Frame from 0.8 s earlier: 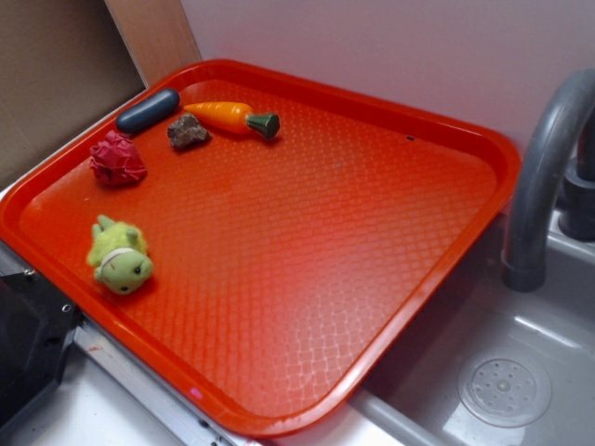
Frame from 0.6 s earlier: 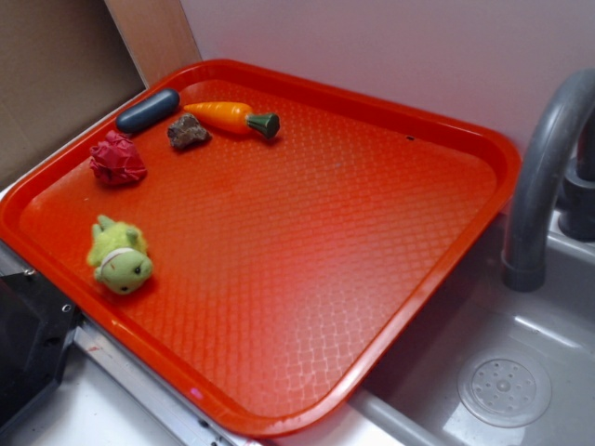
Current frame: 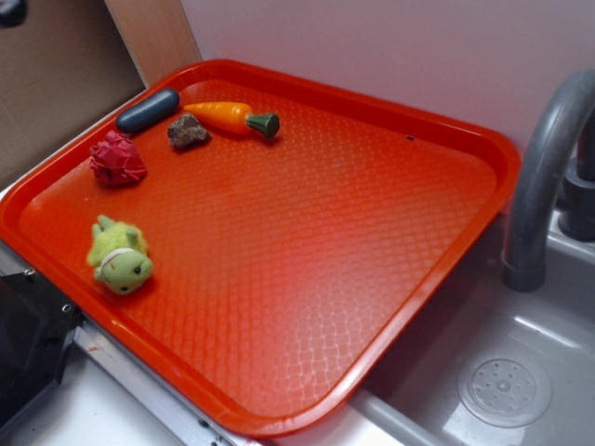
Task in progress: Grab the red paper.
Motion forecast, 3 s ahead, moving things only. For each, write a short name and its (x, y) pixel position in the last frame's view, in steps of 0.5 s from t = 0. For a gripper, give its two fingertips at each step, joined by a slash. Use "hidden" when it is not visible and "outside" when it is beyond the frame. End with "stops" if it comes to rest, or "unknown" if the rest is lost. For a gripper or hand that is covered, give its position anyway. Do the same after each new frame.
crumpled red paper: (117, 159) (117, 159) (117, 159) (117, 159) (125, 162) (121, 152) (91, 84)
robot's right gripper: outside/(8, 9) (3, 46)/(72, 30) (45, 103)/(110, 91) (89, 122)/(148, 114) (113, 150)/(170, 149) (119, 161)/(167, 163) (101, 100)/(146, 105)

